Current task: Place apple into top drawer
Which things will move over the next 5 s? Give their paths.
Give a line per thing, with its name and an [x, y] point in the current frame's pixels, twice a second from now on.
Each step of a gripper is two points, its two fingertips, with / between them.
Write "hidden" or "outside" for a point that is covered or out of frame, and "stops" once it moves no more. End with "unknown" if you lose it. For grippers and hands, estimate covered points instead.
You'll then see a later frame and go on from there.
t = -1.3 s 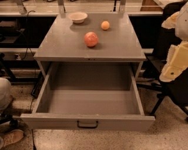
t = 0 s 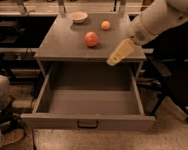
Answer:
red apple: [91, 39] [91, 39] [91, 39] [91, 39] [91, 39] [91, 39] [90, 40] [93, 40] [101, 46] [108, 54] [110, 62]
robot gripper: [110, 63]/[127, 31] [99, 58]/[118, 31] [94, 54]/[113, 31] [90, 50]/[108, 31] [84, 47]/[102, 31] [80, 45]/[97, 31] [80, 43]/[94, 32] [85, 41]/[95, 34] [92, 47]/[103, 39] [98, 55]/[110, 46] [100, 63]/[112, 53]

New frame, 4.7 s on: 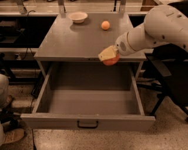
red apple: [110, 57] [109, 64] [107, 70] [98, 82] [88, 88] [78, 90] [73, 91] [70, 92] [68, 93] [67, 93] [64, 98]
robot gripper: [100, 58]/[112, 48] [99, 65]/[112, 55] [97, 71]/[109, 62] [88, 82]/[99, 74] [79, 88]/[89, 81] [70, 91]/[80, 83] [65, 92]/[75, 85] [62, 93]/[73, 85] [59, 94]/[70, 86] [59, 94]/[70, 86] [58, 96]/[73, 86]

